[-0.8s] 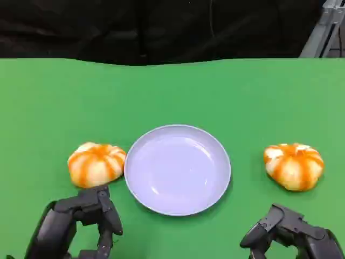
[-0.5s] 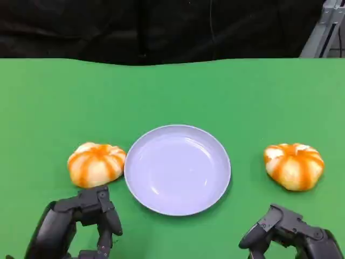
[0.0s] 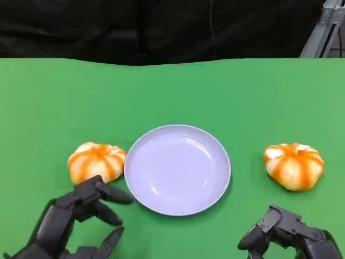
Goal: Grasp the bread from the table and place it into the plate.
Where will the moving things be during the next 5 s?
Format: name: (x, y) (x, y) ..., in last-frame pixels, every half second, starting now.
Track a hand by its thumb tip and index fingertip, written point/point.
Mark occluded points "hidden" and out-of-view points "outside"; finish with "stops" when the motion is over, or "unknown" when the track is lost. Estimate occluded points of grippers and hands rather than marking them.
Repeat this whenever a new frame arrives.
orange-striped bread roll: (97, 165) (97, 165) (97, 165) (97, 165) (119, 152) (140, 140) (158, 136) (164, 167) (165, 174) stops
left robot hand: (122, 229)/(133, 201) (115, 204)/(115, 144) (113, 181)/(114, 132) (106, 182)/(106, 150) (125, 172)/(126, 140) (145, 161)/(147, 130) (162, 156)/(166, 123) (166, 173)/(182, 132) (162, 171)/(175, 127) (155, 164)/(163, 118) (140, 176)/(150, 144)
right robot hand: (254, 253)/(239, 247) (248, 253)/(233, 248) (246, 251)/(231, 247) (245, 251)/(230, 247) (246, 250)/(230, 245) (246, 248)/(231, 243) (246, 247)/(231, 241) (245, 247)/(230, 242) (246, 244)/(230, 239) (246, 241)/(230, 235) (248, 237)/(232, 231)

